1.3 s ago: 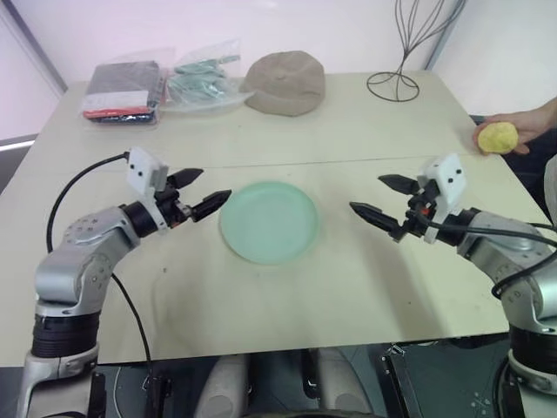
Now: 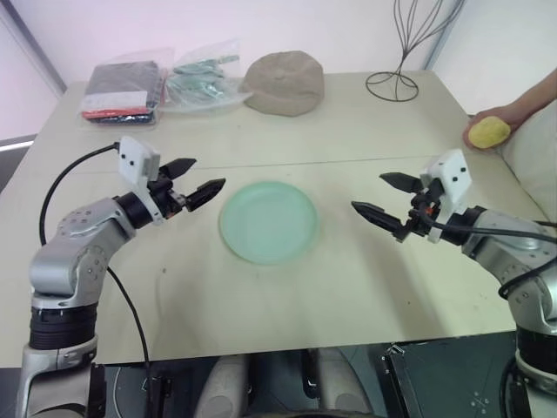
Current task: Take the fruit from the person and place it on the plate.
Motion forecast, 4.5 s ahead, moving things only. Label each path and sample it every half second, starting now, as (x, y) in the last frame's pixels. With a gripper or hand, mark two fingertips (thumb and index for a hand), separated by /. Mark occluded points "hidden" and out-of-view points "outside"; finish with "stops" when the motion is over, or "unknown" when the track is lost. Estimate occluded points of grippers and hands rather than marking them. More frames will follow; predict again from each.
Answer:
yellow fruit: (489, 132) (315, 78) (238, 70) (226, 75) (223, 76) (234, 104) (256, 163) (259, 202) (252, 208) (250, 207)
left gripper: (197, 159)/(225, 179) (199, 159)/(228, 179) (206, 121)/(236, 130) (213, 90)/(241, 89) (213, 81)/(238, 78) (224, 105)/(245, 108) (246, 161)/(262, 174) (248, 193)/(267, 215) (240, 166)/(261, 186) (230, 131)/(252, 143)
person's hand: (468, 126)/(469, 145) (296, 60)/(302, 74) (216, 45)/(227, 55) (204, 49)/(215, 58) (202, 48)/(213, 58) (312, 71)/(320, 83) (438, 98)/(441, 112) outside outside outside

